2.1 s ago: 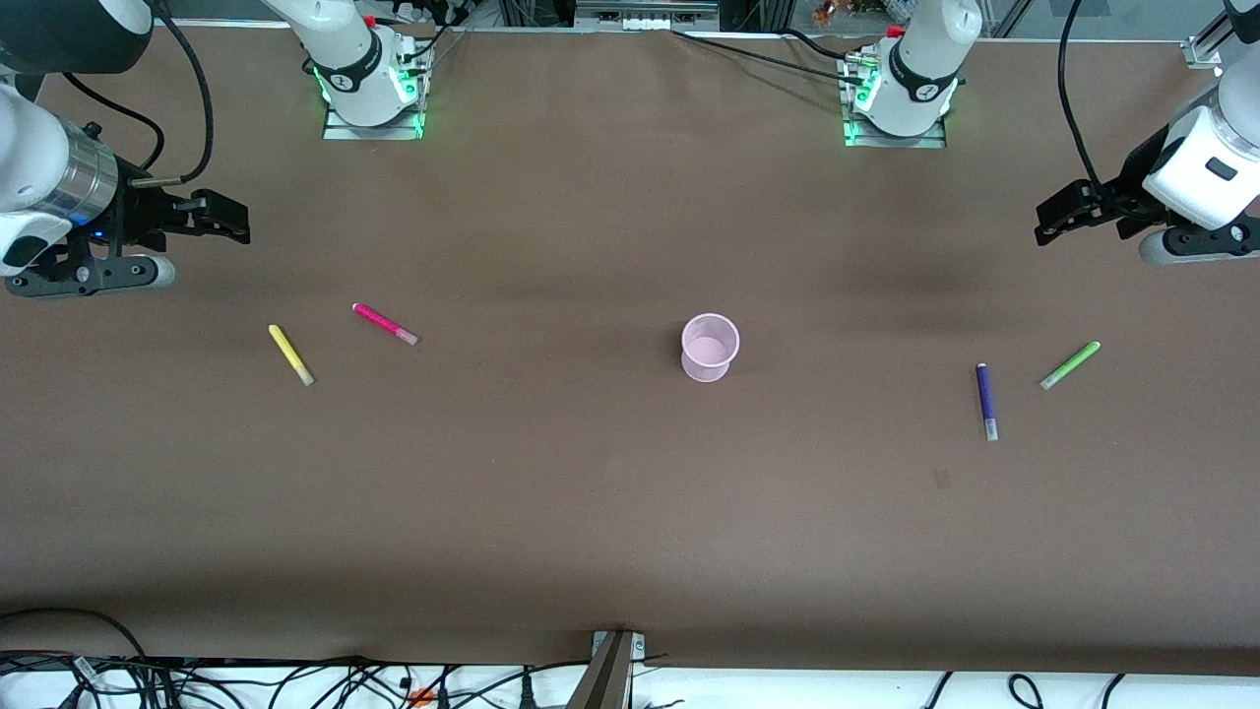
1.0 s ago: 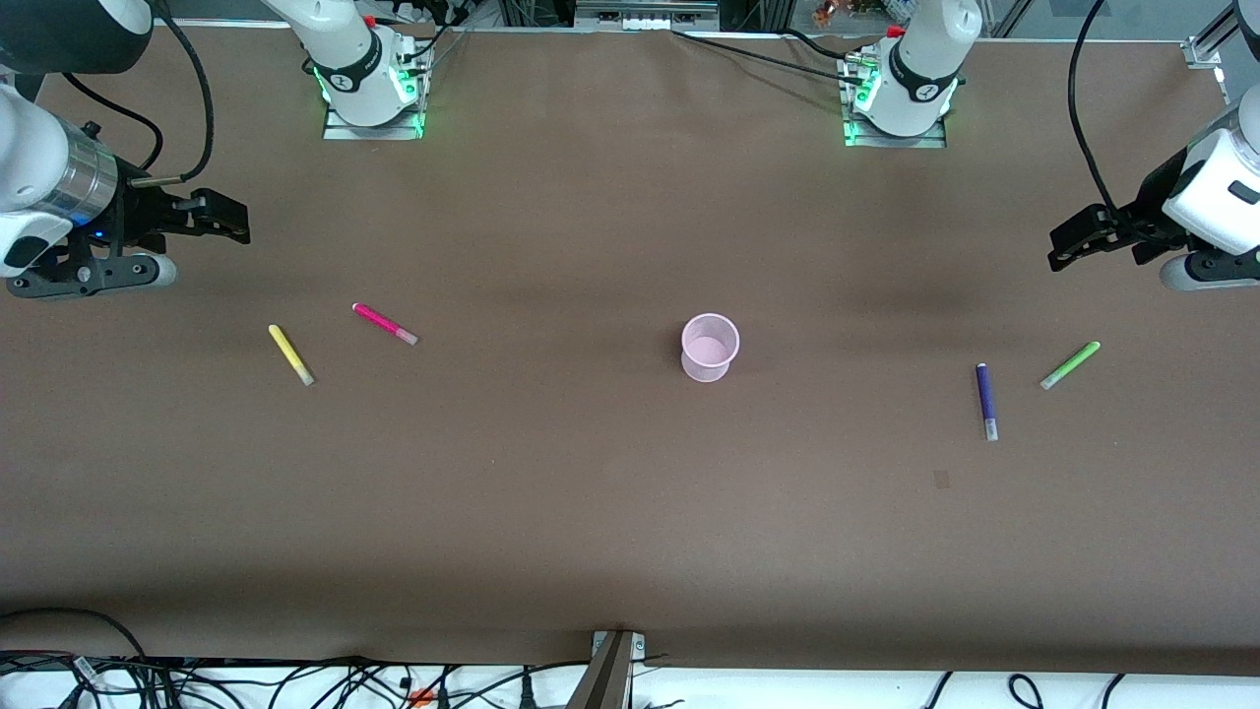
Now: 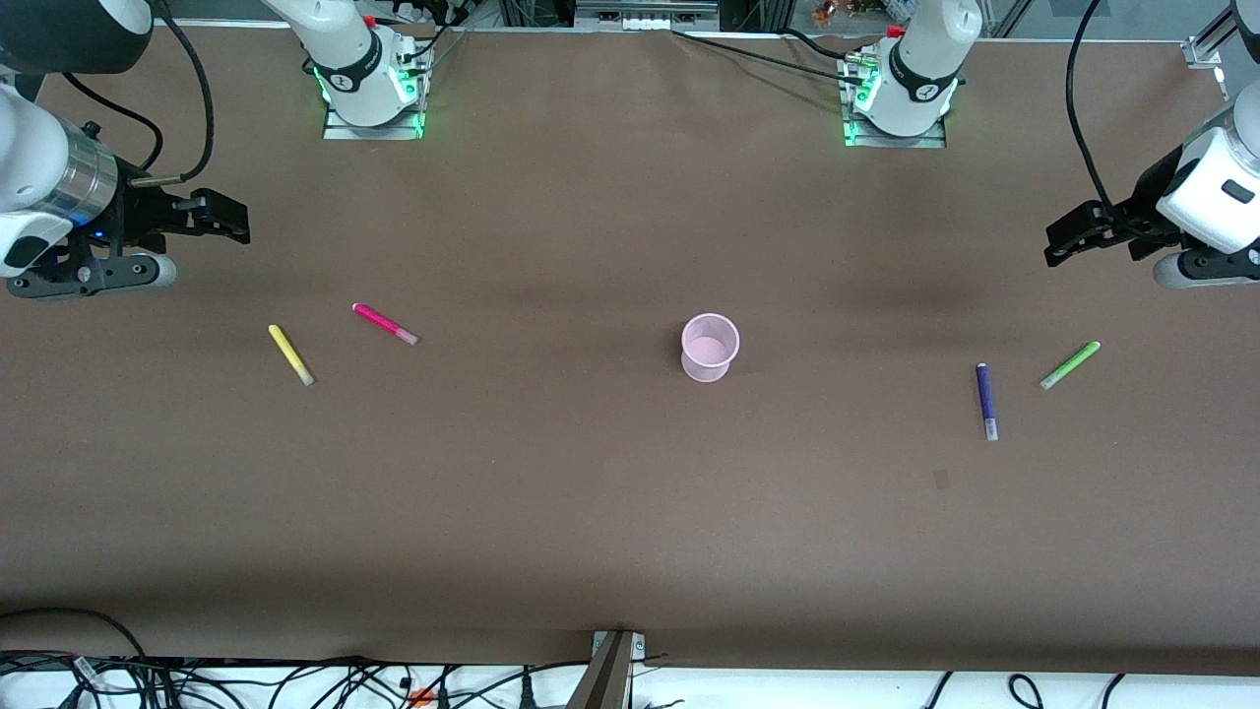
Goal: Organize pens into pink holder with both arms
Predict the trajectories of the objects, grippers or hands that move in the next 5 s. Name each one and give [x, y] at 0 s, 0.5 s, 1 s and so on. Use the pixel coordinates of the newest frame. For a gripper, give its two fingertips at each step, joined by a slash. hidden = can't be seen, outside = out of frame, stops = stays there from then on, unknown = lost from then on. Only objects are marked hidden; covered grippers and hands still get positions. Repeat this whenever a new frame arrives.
robot's left gripper: [1050, 258]/[1126, 253] [1050, 258]/[1126, 253] [1049, 257]/[1125, 252] [1045, 259]/[1121, 254] [1009, 290]/[1078, 284] [1013, 310]/[1076, 308] [970, 341]/[1023, 342] [972, 353]/[1023, 358] [976, 360]/[1022, 366] [973, 367]/[1016, 373] [972, 373]/[1004, 378]
robot's right gripper: [167, 245]/[244, 237] [167, 245]/[244, 237] [173, 244]/[249, 235] [231, 267]/[297, 248] [297, 309]/[345, 272] [340, 330]/[369, 284] [333, 340]/[352, 293] [342, 345]/[360, 300] [353, 337]/[366, 305] [357, 335]/[369, 306] [363, 328]/[366, 320]

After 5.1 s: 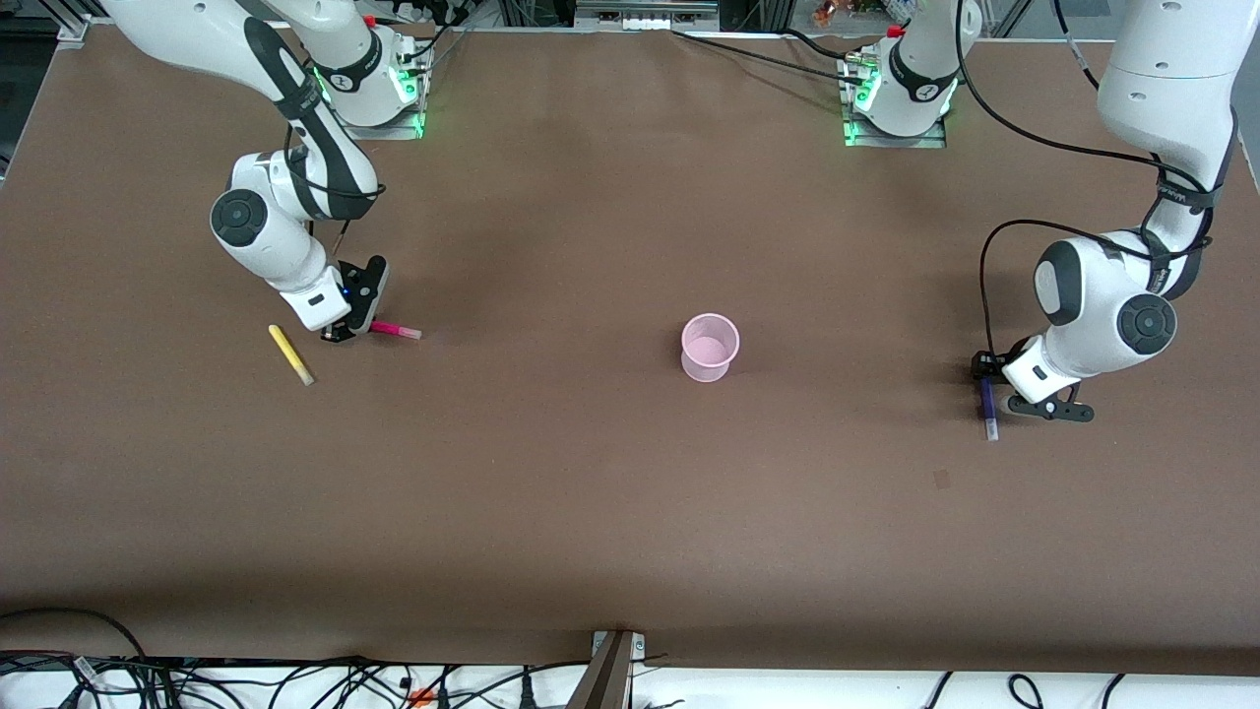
pink pen: [386, 327] [412, 331] [508, 307] [640, 279] [656, 287] [673, 294] [681, 301] [684, 314] stops
robot's right gripper: [363, 329]/[366, 321] [380, 337]/[383, 328] [472, 309]/[475, 299] [618, 277]/[621, 268] [661, 280]/[663, 272] [649, 295]/[651, 288] [664, 295]/[666, 291] [663, 311]/[665, 307] stops

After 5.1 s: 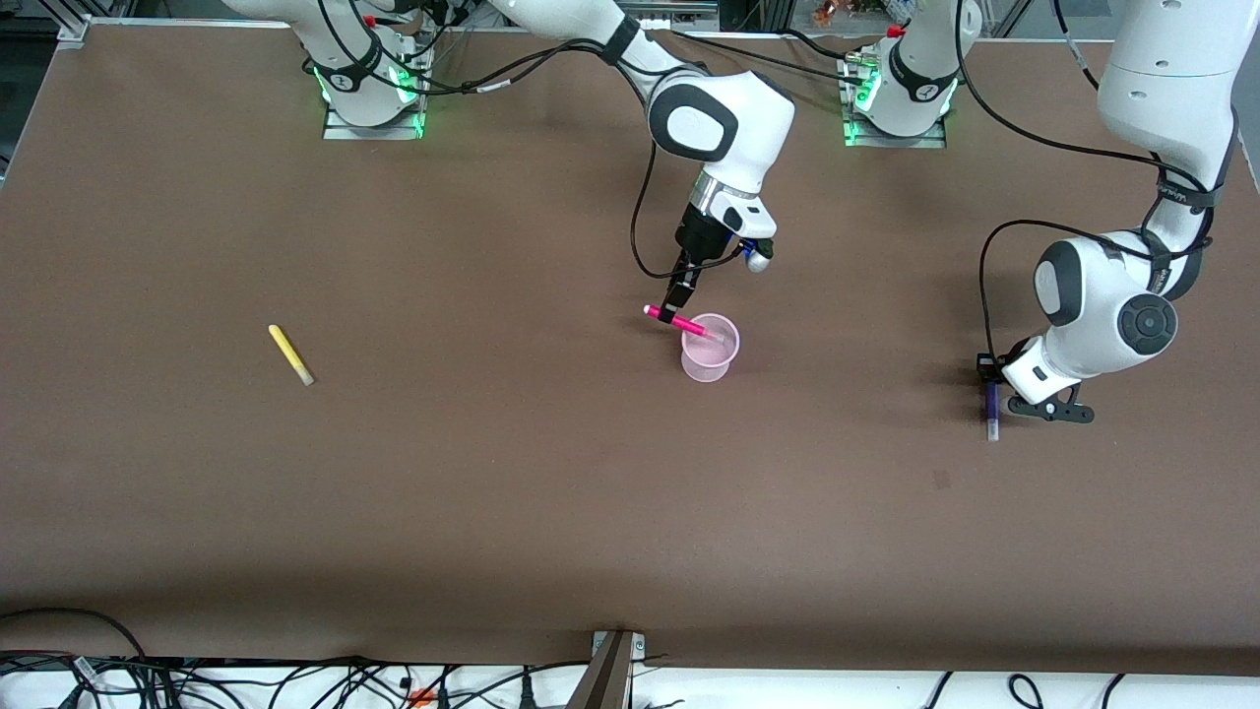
pink pen: [681, 323] [680, 323] [680, 323] [693, 336] [710, 353] stops
purple pen: [992, 402] [992, 402] [992, 402] [992, 402] [992, 402] [989, 399] [967, 377] [908, 350] [835, 334] [766, 327] [722, 327]
robot's left gripper: [982, 377]/[992, 378] [982, 377]/[992, 378] [982, 377]/[992, 378] [982, 377]/[992, 378] [982, 377]/[992, 378] [980, 375]/[990, 377] [964, 351]/[973, 350] [897, 320]/[904, 314] [813, 314]/[817, 304] [749, 310]/[753, 300] [716, 318]/[719, 307]
robot's right gripper: [664, 321]/[665, 316] [662, 321]/[662, 316] [661, 321]/[661, 316] [665, 318]/[665, 312] [666, 317]/[666, 311] [619, 323]/[635, 303] [405, 336]/[467, 295] [236, 348]/[299, 314] [203, 322]/[267, 296] [201, 305]/[267, 284] [178, 294]/[248, 279]

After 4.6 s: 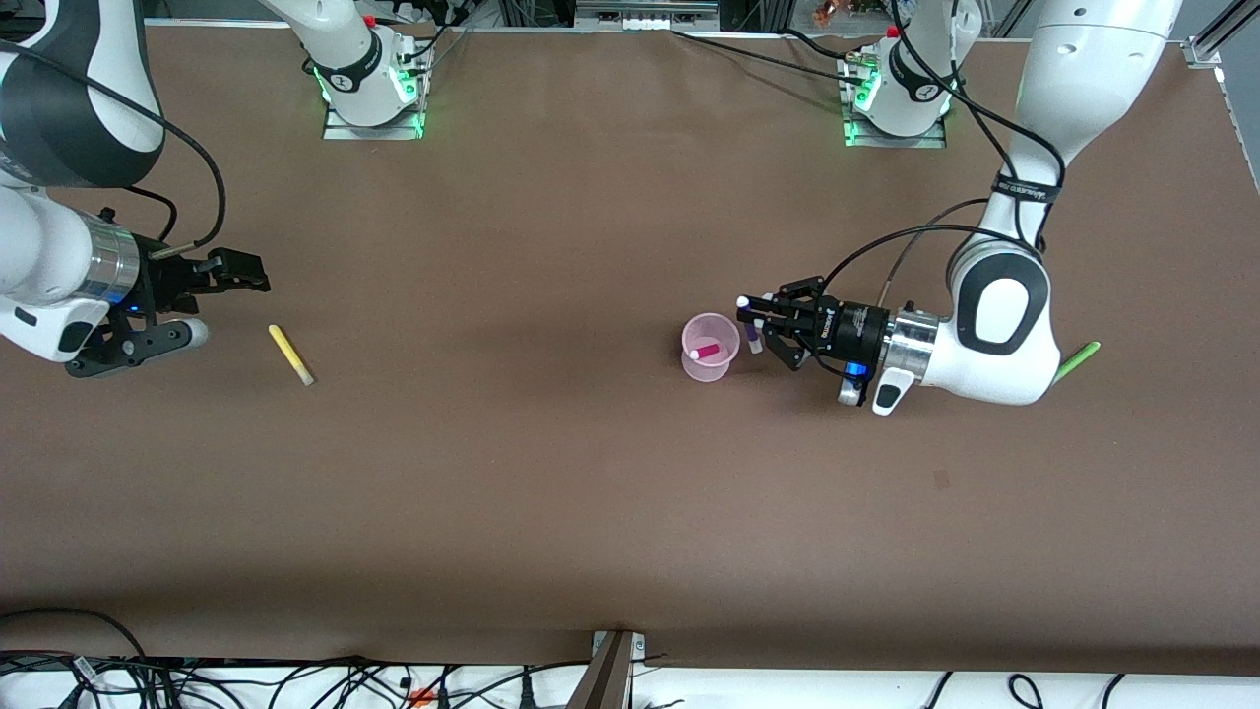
purple pen: [750, 325] [716, 327] [710, 330] [703, 339] stops
robot's left gripper: [739, 312]/[743, 301] [702, 315]/[704, 305] [696, 318]/[699, 308] [698, 329]/[704, 305] [739, 351]/[754, 298] [817, 345]/[846, 300] [902, 282]/[957, 254] [982, 198]/[1056, 182] [1029, 201]/[1108, 187] [1062, 212]/[1142, 203] [1070, 244]/[1152, 238]

